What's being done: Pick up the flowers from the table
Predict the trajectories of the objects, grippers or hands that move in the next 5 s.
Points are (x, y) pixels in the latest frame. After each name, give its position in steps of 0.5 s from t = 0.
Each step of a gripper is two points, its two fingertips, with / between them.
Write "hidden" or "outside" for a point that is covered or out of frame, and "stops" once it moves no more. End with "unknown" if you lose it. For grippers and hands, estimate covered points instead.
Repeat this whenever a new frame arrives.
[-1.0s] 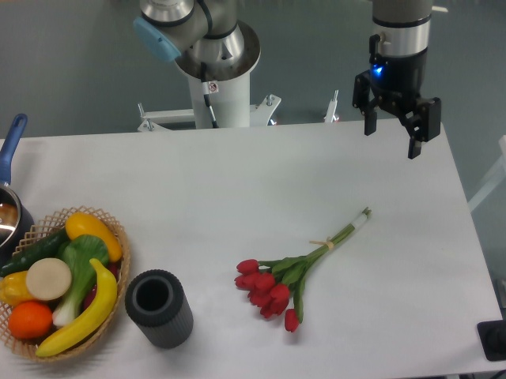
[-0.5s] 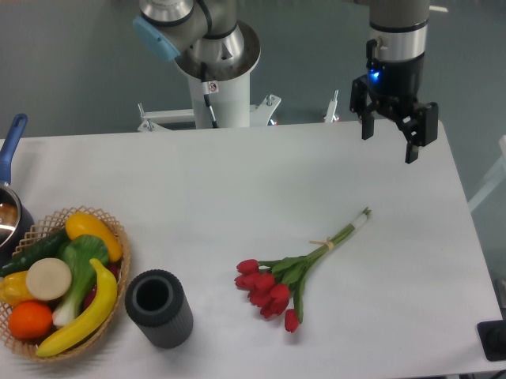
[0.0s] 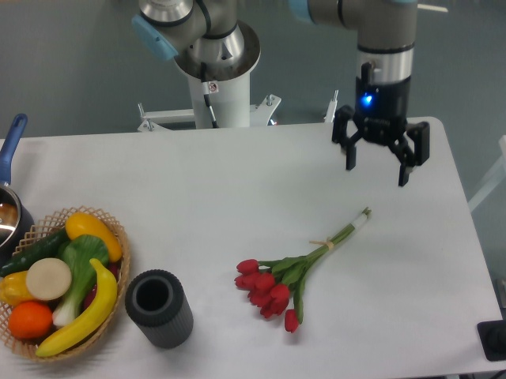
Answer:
gripper: (400, 184)/(351, 170) (382, 227)/(331, 213) (364, 254)/(316, 237) (347, 240)/(314, 210) (339, 255)/(308, 225) (336, 268)/(306, 238) (327, 271)/(298, 241) (324, 275)/(295, 245) (321, 276)/(292, 246) (315, 272)/(296, 252) (310, 268)/(300, 257)

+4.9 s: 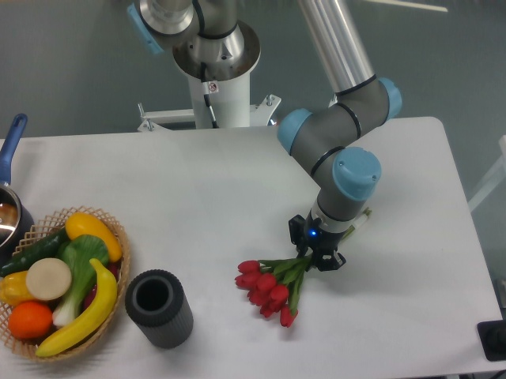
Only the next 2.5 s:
red tulip bouquet: (293, 270) (293, 270) (290, 274) (285, 274) (288, 258) (304, 232)
gripper: (310, 268)/(299, 257) (310, 267)/(301, 258) (317, 265)/(308, 256) (308, 276)/(295, 267) (320, 257)/(305, 248) (327, 249)/(311, 240)

